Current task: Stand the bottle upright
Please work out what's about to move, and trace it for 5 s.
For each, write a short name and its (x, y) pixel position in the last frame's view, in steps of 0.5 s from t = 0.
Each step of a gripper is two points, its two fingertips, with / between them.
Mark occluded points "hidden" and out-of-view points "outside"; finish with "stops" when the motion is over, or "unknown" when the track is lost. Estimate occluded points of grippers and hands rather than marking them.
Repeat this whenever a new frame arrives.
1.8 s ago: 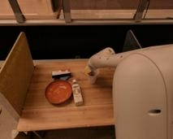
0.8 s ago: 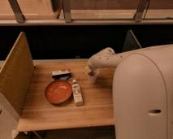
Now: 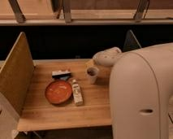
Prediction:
robot's right gripper: (85, 66)/(97, 56) (88, 52)/(104, 49) (74, 46)/(91, 44) (54, 54)/(70, 48) (51, 62)/(66, 56) (55, 70)/(69, 63) (58, 79)/(72, 72) (58, 83)/(73, 76) (61, 85)/(76, 79) (67, 81)/(81, 76) (68, 82)/(83, 79)

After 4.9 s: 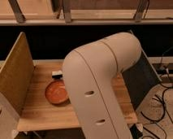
white labeled bottle: hidden (77, 93) (77, 93) (77, 93) (78, 94) (79, 95) (81, 85) (81, 69) (81, 58) (78, 57) (76, 61)
robot's right gripper: (69, 81)/(84, 79) (68, 82)/(83, 80) (70, 81)/(85, 79) (67, 81)/(81, 80) (68, 85)/(74, 84) (72, 87)/(74, 87) (74, 73)/(76, 73) (73, 58)/(74, 57) (73, 45)/(74, 44) (70, 47)/(72, 46) (67, 52)/(69, 51)

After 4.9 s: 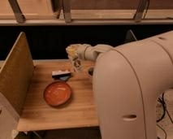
white labeled bottle: (75, 61) (76, 64) (75, 65) (74, 70) (74, 75) (74, 78) (75, 76) stops
robot's right gripper: (67, 51)/(69, 49) (68, 55)/(69, 54) (68, 56)/(69, 55) (67, 59)/(68, 57) (67, 64)/(68, 63) (67, 69)/(68, 68) (67, 67)/(68, 66) (68, 67)/(69, 65) (68, 67)/(69, 65) (66, 70)/(72, 62) (65, 72)/(73, 61)

